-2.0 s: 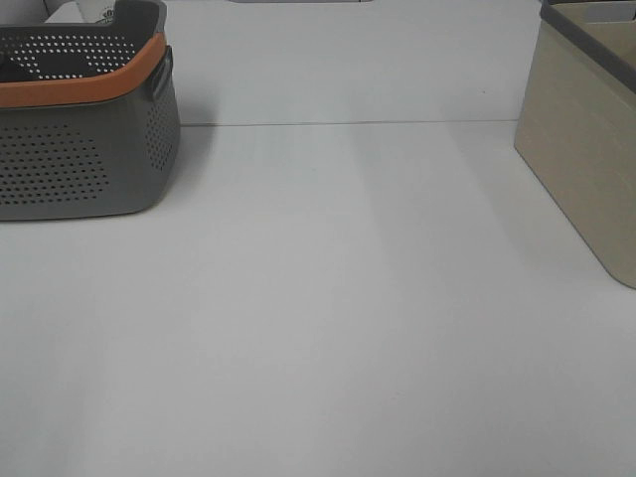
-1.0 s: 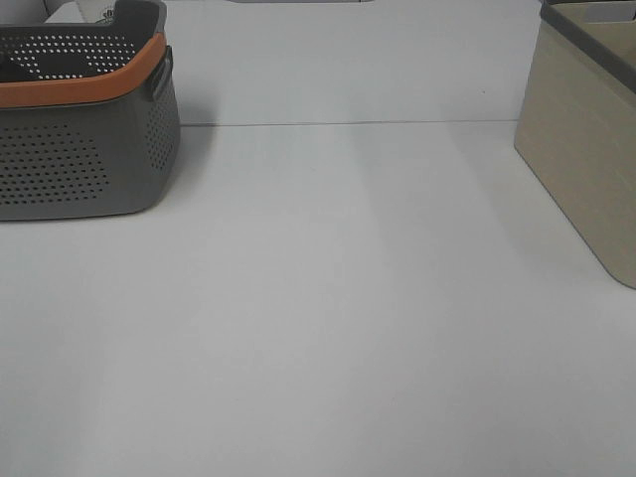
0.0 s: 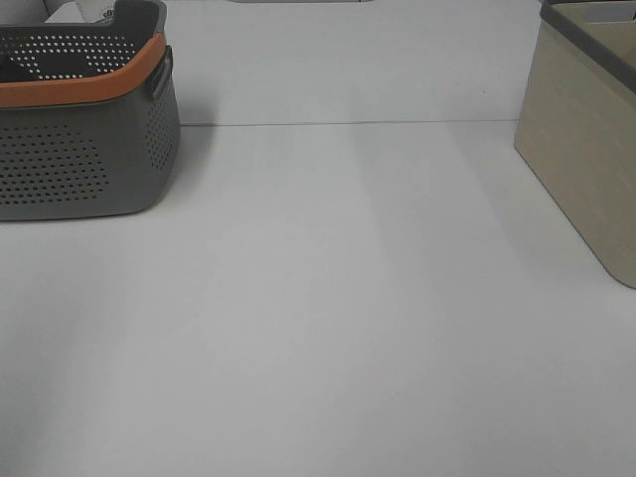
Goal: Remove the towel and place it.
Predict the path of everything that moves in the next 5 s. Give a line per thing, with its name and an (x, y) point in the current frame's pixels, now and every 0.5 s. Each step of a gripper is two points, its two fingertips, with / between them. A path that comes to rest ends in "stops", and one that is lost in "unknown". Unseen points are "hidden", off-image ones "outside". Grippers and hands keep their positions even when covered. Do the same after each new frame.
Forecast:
dark grey towel: (14, 76) (14, 76) (14, 76) (14, 76) (14, 76) (14, 76) (14, 76) (14, 76) (14, 76) (14, 68) (19, 56)
left gripper: outside outside outside outside outside outside outside outside (10, 76)/(4, 72) (4, 48)/(1, 44) outside

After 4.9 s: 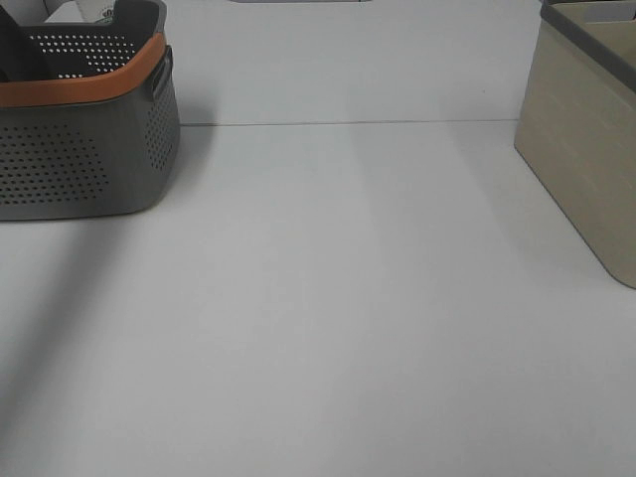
dark grey towel: (18, 60) (24, 44) (36, 26) (63, 11) (152, 8) (209, 40) (260, 77) (308, 112) (313, 121) (316, 129) (319, 131)
right gripper: outside outside outside outside outside outside outside outside outside (548, 170)/(608, 116) (431, 165)/(466, 127)

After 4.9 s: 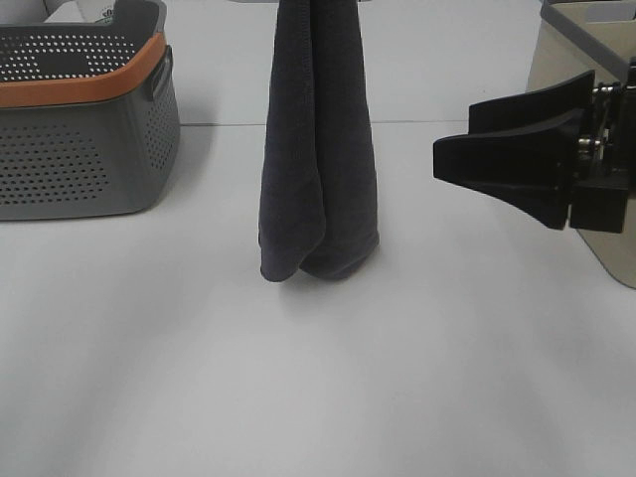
dark grey towel: (319, 131) (319, 131) (319, 131) (319, 131) (319, 134) (317, 139) (314, 141) (309, 139) (307, 137) (304, 134) (311, 119)
right gripper: (434, 160)/(470, 119) (407, 201)/(440, 177) (350, 296)/(380, 255) (324, 273)/(353, 237) (304, 254)/(330, 224) (292, 255)/(318, 225) (281, 266)/(307, 235) (279, 263)/(295, 243) (273, 239)/(281, 229) (278, 223)/(282, 216) (336, 178)/(336, 170)

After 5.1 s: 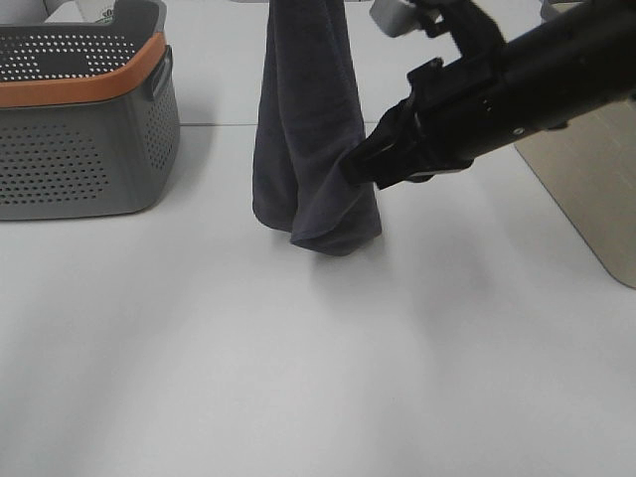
dark grey towel: (312, 117) (317, 100) (322, 83) (327, 67) (333, 54) (338, 41) (349, 87) (353, 158) (346, 195) (339, 217) (334, 229)
left gripper: outside outside outside outside outside outside outside (255, 155)/(259, 146) (236, 223)/(239, 214) (243, 233)/(235, 213) (260, 203)/(233, 167)
right gripper: (345, 172)/(344, 164) outside outside outside outside outside outside (457, 186)/(454, 176) (439, 254)/(438, 246) (458, 297)/(445, 273) (496, 293)/(467, 246)

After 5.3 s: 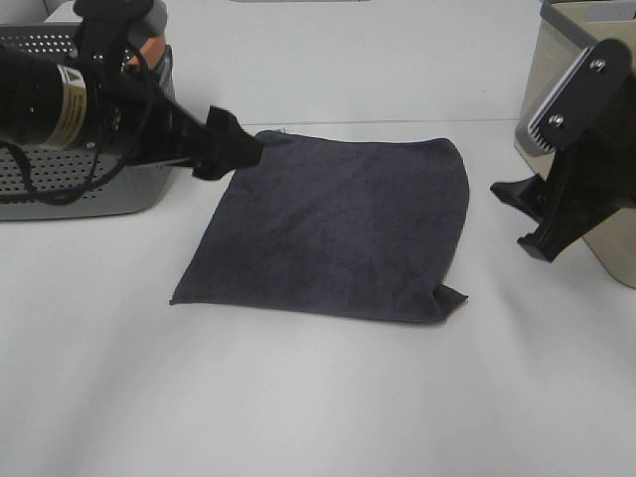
left gripper: (258, 153)/(227, 115) (211, 6)/(194, 0) outside outside outside outside outside outside outside outside outside
right gripper: (521, 243)/(492, 189) (551, 83)/(534, 33) outside outside outside outside outside outside outside outside outside

